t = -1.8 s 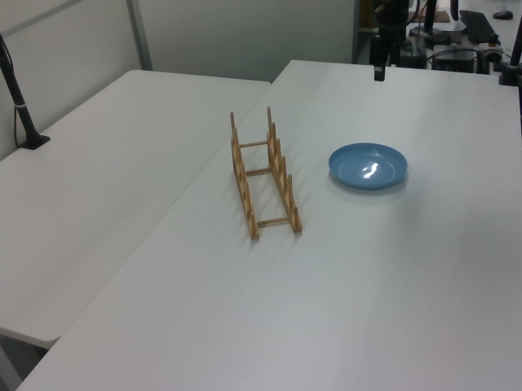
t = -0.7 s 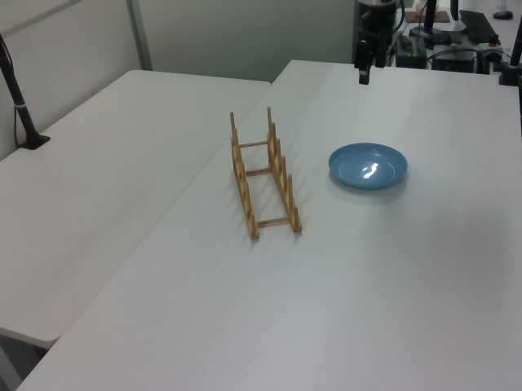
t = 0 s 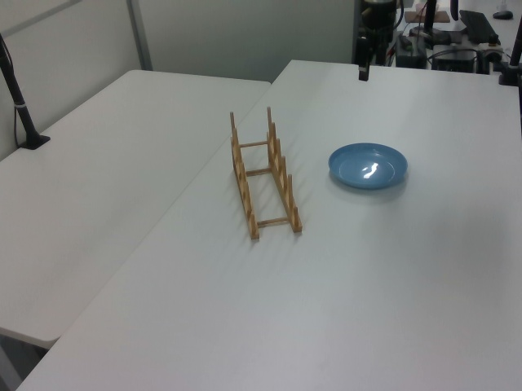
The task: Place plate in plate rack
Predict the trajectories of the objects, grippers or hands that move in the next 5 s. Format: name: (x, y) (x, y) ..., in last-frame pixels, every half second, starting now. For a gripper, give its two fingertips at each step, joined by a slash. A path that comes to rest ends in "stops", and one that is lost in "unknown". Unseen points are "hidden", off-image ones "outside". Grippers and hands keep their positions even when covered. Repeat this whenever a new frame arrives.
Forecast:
blue plate: (368, 166) (368, 166) (368, 166) (368, 166) (367, 167) (364, 168) (361, 168) (362, 159) (372, 113) (353, 75) (324, 46)
gripper: (380, 66)/(364, 81) (376, 58)/(361, 73) (377, 86)/(363, 99) (386, 113)/(376, 120) (375, 144)/(368, 152) (370, 149)/(368, 151) (370, 149)/(370, 150) (370, 143)/(370, 143) (380, 97)/(379, 98) (369, 34)/(369, 34) (335, 8)/(335, 9)

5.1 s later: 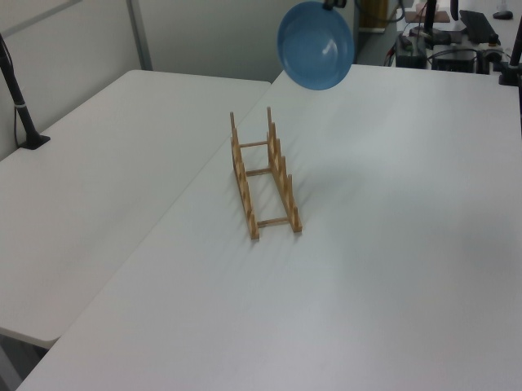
blue plate: (316, 46) (284, 78) (272, 83) (271, 82) (279, 82) (282, 85) (277, 92) (269, 98) (263, 107) (258, 120) (256, 131)
gripper: (327, 7)/(326, 8) (291, 33)/(291, 35) (274, 43)/(274, 45) (274, 36)/(274, 38) (284, 40)/(284, 41) (287, 37)/(287, 39) (280, 51)/(280, 52) (271, 53)/(271, 54) (266, 64)/(266, 65) (261, 69)/(260, 82) (261, 48)/(248, 86)

